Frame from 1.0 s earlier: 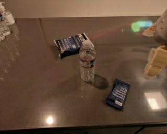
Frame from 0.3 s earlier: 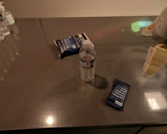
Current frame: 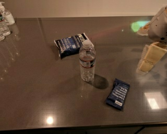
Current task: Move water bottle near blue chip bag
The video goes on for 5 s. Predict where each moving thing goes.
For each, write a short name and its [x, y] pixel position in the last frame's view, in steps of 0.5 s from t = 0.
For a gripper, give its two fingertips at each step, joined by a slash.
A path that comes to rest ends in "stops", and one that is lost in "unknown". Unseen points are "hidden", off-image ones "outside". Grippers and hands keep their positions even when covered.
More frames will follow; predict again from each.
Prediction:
clear plastic water bottle: [87, 62] [87, 62] [87, 62] [87, 62] [87, 62] [87, 61] [87, 61] [90, 55] [92, 46] [92, 43] [92, 42]
robot gripper: [139, 72]/[138, 32] [127, 71]/[127, 33] [113, 70]/[114, 32] [103, 70]/[104, 33] [93, 71]/[94, 36] [88, 70]/[90, 38] [83, 63]/[87, 43] [85, 55]/[89, 38] [88, 46]/[92, 30] [88, 42]/[93, 27] [87, 41]/[92, 28]

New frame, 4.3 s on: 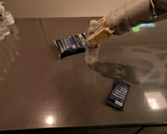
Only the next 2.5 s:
robot gripper: [88, 42]/[93, 27] [87, 41]/[92, 28] [87, 41]/[92, 28] [87, 40]/[92, 29] [88, 44]/[94, 26] [88, 48]/[96, 22]

